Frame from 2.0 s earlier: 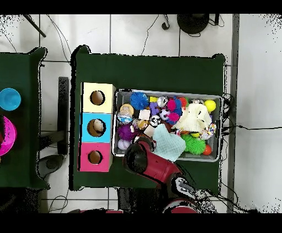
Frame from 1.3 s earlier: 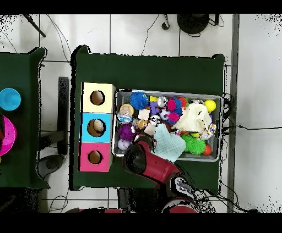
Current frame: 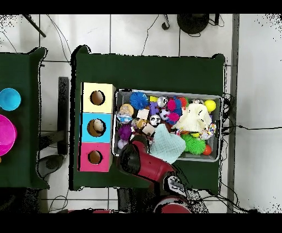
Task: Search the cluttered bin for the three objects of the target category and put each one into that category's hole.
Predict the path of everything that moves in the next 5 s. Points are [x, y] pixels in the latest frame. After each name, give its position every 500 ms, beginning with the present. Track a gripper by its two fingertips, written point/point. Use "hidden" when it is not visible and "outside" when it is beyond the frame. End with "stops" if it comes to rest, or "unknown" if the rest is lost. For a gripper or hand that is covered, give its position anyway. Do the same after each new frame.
gripper: [141, 131]/[149, 133] [137, 126]/[145, 128] [136, 124]/[144, 126] [137, 120]/[145, 122] [140, 119]/[148, 121] [145, 118]/[153, 120] [147, 119]/[154, 121] [147, 118]/[155, 120] [147, 118]/[154, 120] [145, 118]/[153, 120] [144, 117]/[152, 119]

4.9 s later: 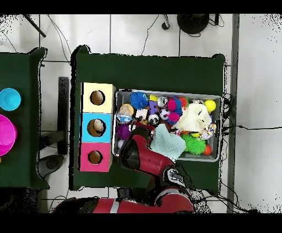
gripper: [144, 117]/[152, 119] [144, 117]/[151, 119] [143, 117]/[151, 119] [141, 116]/[149, 119] [137, 117]/[144, 119] [136, 117]/[144, 120] [135, 120]/[143, 122] [134, 127]/[141, 129] [137, 129]/[145, 131] [142, 132]/[150, 134] [144, 131]/[152, 133]

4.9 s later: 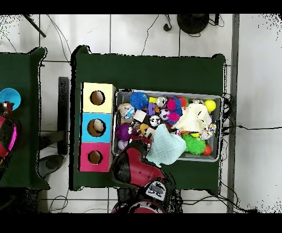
gripper: [143, 132]/[151, 134] [145, 130]/[153, 132] [144, 126]/[152, 129] [140, 124]/[148, 126] [138, 125]/[146, 126] [135, 126]/[143, 128] [136, 127]/[144, 129] [142, 127]/[150, 129] [148, 128]/[156, 130] stops

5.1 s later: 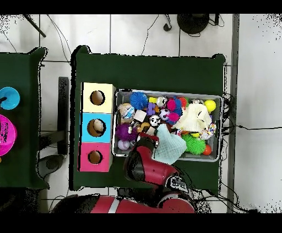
small plush doll with orange hood: [144, 128] [143, 128] [142, 128] [141, 128] [141, 128] [140, 129] [140, 130] [138, 131] [136, 136] [132, 138] [127, 141]
blue plastic cup: [9, 98] [9, 98] [9, 98] [9, 98] [9, 98] [11, 96] [13, 94] [11, 97] [11, 97] [11, 97] [10, 99]
gripper: [149, 128]/[156, 130] [145, 126]/[153, 128] [143, 125]/[151, 127] [137, 126]/[145, 127] [138, 125]/[146, 126] [141, 126]/[144, 127] [143, 128]/[143, 128] [141, 130]/[141, 131] [139, 136]/[140, 136] [134, 139]/[134, 139] [129, 138]/[129, 138]

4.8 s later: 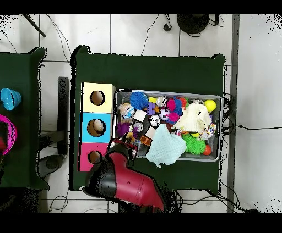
small plush doll with orange hood: [130, 138] [124, 146] [114, 153] [107, 156] [104, 156] [100, 156] [96, 157] stops
blue plastic cup: [11, 98] [10, 99] [10, 100] [10, 100] [11, 99] [13, 98] [14, 97] [15, 91] [18, 88] [17, 89] [11, 93]
gripper: [130, 137]/[130, 137] [127, 144]/[127, 144] [116, 154]/[116, 154] [108, 156]/[108, 156] [107, 155]/[107, 155] [100, 155]/[101, 155] [97, 156]/[98, 157] [92, 152]/[99, 157] [92, 152]/[99, 157] [93, 152]/[100, 157] [95, 150]/[102, 155]

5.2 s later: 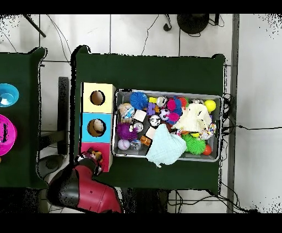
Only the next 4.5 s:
blue plastic cup: [7, 95] [3, 98] [1, 102] hidden hidden hidden hidden hidden hidden hidden
gripper: [95, 150]/[102, 155] [94, 151]/[101, 156] [94, 150]/[102, 155] [97, 149]/[104, 154] [99, 148]/[106, 154] [98, 149]/[105, 154] [93, 154]/[101, 159] [92, 154]/[99, 159] stops

